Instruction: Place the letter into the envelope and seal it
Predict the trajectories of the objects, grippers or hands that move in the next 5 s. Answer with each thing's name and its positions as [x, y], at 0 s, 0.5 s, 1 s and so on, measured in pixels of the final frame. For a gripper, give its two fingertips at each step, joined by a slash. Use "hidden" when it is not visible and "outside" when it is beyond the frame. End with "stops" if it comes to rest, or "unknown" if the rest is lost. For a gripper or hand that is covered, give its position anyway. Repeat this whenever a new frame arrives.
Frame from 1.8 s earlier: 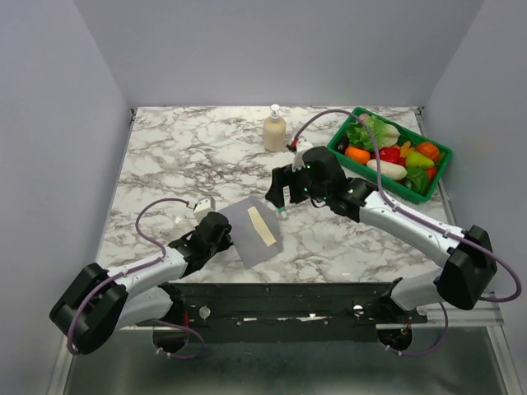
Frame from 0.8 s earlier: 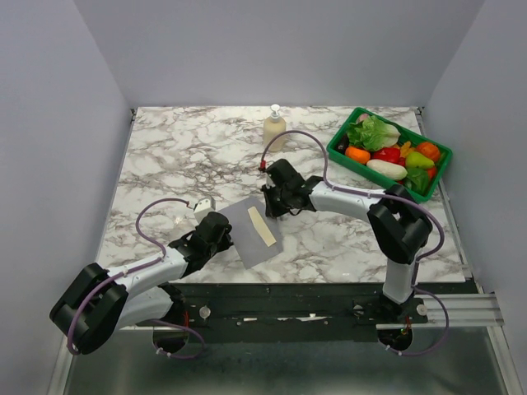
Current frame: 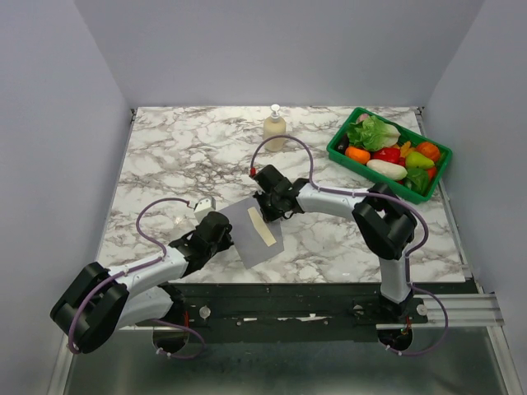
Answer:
green and white glue stick: hidden hidden hidden hidden [282, 209] [282, 206] [281, 202] [279, 189] [280, 193] [282, 199] [283, 200]
robot's left gripper: [229, 236]/[229, 236] [229, 236]/[229, 236] [229, 236]/[229, 236] [228, 237]/[228, 237] [224, 238]/[228, 236] [221, 235]/[230, 232] [221, 235]/[230, 232] [225, 211]/[241, 208] [255, 178]/[269, 181] [272, 174]/[286, 178] [284, 178]/[287, 179]
robot's right gripper: [265, 220]/[265, 220] [261, 223]/[261, 223] [260, 224]/[260, 224] [262, 220]/[262, 220] [278, 193]/[294, 189] [276, 207]/[292, 201] [282, 206]/[282, 206] [280, 187]/[280, 187] [276, 190]/[276, 190] [279, 193]/[279, 193] [280, 193]/[280, 193]

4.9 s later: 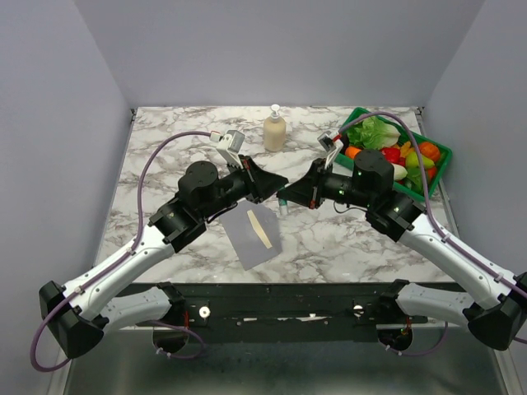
green and white glue stick: [282, 200] [284, 202] [285, 203] [285, 204] [288, 194] [297, 177] [299, 173] [298, 173] [298, 173] [308, 162] [336, 130]
robot's left gripper: [285, 178]/[286, 179] [286, 180]/[289, 181] [289, 182]/[291, 182] [273, 171]/[294, 179] [269, 174]/[285, 185] [285, 191]/[299, 202] [282, 179]/[300, 188] [284, 179]/[299, 187] [292, 180]/[300, 184] [299, 185]/[299, 185] [297, 218]/[297, 218]
robot's right gripper: [280, 193]/[280, 193] [277, 197]/[281, 194] [275, 200]/[278, 198] [275, 203]/[277, 201] [282, 189]/[285, 188] [291, 168]/[294, 168] [290, 169]/[294, 168] [289, 170]/[292, 169] [288, 170]/[292, 170] [292, 167]/[296, 166] [324, 121]/[329, 120]

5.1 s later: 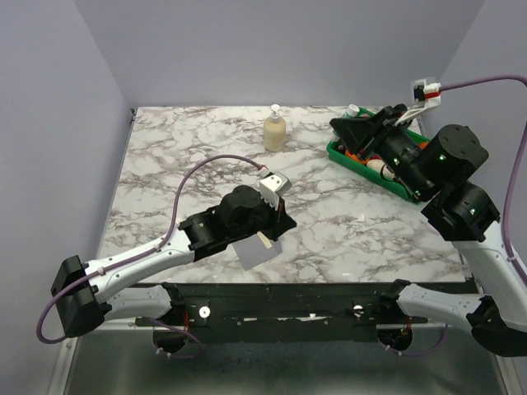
green and white glue stick: [344, 122] [341, 170] [350, 193] [345, 193] [349, 194] [377, 193] [325, 217] [313, 221] [311, 217] [312, 214] [318, 211]
robot's left gripper: [295, 222]/[295, 222] [304, 224]/[304, 224] [307, 225]/[307, 225] [301, 227]/[306, 229] [297, 219]/[317, 228] [308, 189]/[335, 196] [291, 177]/[309, 196] [312, 202]/[321, 219] [302, 168]/[314, 178] [314, 186]/[328, 194] [317, 192]/[324, 196]
robot's right gripper: [334, 119]/[339, 118] [332, 172]/[337, 171] [342, 191]/[346, 190] [337, 191]/[342, 190] [341, 191]/[346, 190] [368, 188]/[373, 187] [317, 217]/[319, 212] [305, 225]/[305, 220] [302, 218]/[303, 213] [304, 215]/[305, 210] [311, 208]/[313, 204]

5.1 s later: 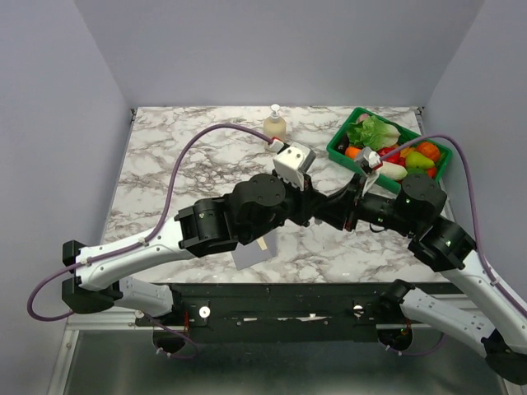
green and white glue stick: [319, 210] [324, 222] [329, 230] [331, 213] [331, 185] [332, 184] [332, 185] [333, 185] [325, 200] [320, 212] [323, 211]
robot's left gripper: [321, 195]/[323, 195] [321, 208]/[323, 211] [315, 222]/[316, 253] [293, 165]/[315, 180] [300, 168]/[324, 171] [316, 166]/[333, 168] [322, 167]/[333, 168] [325, 168]/[330, 169] [327, 173]/[332, 176] [324, 201]/[327, 206] [326, 207]/[325, 235]
robot's right gripper: [311, 207]/[313, 203] [312, 222]/[313, 216] [322, 241]/[320, 234] [315, 204]/[316, 200] [317, 183]/[320, 181] [318, 184]/[321, 181] [318, 184]/[321, 181] [318, 185]/[321, 182] [312, 190]/[315, 187] [311, 217]/[312, 211] [317, 231]/[316, 225]

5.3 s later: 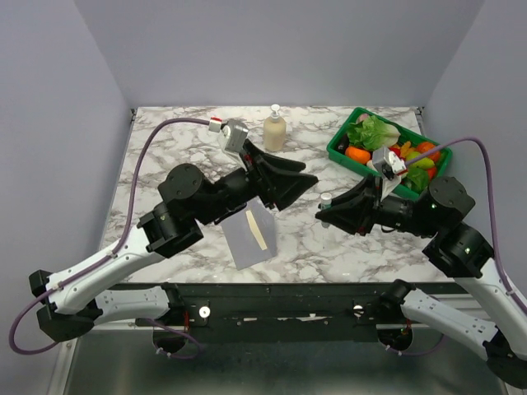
green and white glue stick: [325, 211] [322, 202] [322, 202] [323, 205] [328, 225] [331, 217] [344, 208] [337, 203] [317, 207] [299, 211] [284, 211]
robot's left gripper: [306, 165]/[317, 177] [313, 176]/[329, 184] [315, 177]/[330, 184] [326, 184]/[329, 185] [334, 211]/[334, 214] [334, 178]/[335, 210] [304, 159]/[319, 180] [298, 166]/[315, 182] [257, 185]/[275, 191] [238, 218]/[256, 224] [249, 192]/[269, 198]
robot's right gripper: [316, 211]/[317, 206] [313, 199]/[315, 195] [313, 199]/[315, 195] [314, 199]/[316, 195] [317, 223]/[317, 218] [319, 218]/[319, 212] [340, 204]/[341, 203] [335, 196]/[337, 196] [307, 209]/[310, 207] [291, 207]/[294, 204] [267, 209]/[269, 206]

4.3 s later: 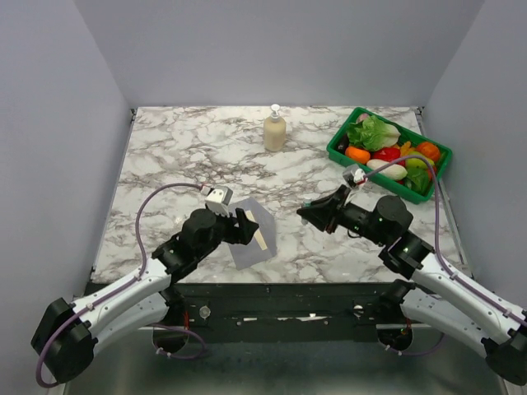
grey envelope: [250, 231] [250, 231] [250, 231] [250, 231] [250, 231] [250, 231] [250, 231] [251, 231] [260, 222] stops
cream folded letter: [256, 230] [256, 230] [256, 230] [256, 230] [256, 230] [256, 230] [256, 230] [257, 229] [267, 220] stops
green and white glue stick: [306, 211] [290, 211] [275, 211] [270, 214] [268, 219] [266, 224] [272, 226] [275, 225] [277, 220] [279, 197] [275, 190]
robot's left gripper: [239, 219]/[257, 224] [242, 205]/[262, 212] [250, 197]/[270, 204] [252, 196]/[271, 205] [254, 197]/[272, 208] [243, 195]/[266, 204] [232, 211]/[244, 213] [243, 221]/[243, 221] [256, 212]/[256, 212] [258, 190]/[262, 190] [235, 220]/[251, 225]
robot's right gripper: [299, 208]/[301, 205] [274, 208]/[276, 206] [267, 219]/[268, 216] [262, 221]/[264, 219] [262, 224]/[264, 222] [261, 227]/[263, 224] [267, 230]/[269, 227] [270, 228]/[272, 226] [272, 223]/[274, 221] [275, 198]/[278, 195] [267, 191]/[270, 189]

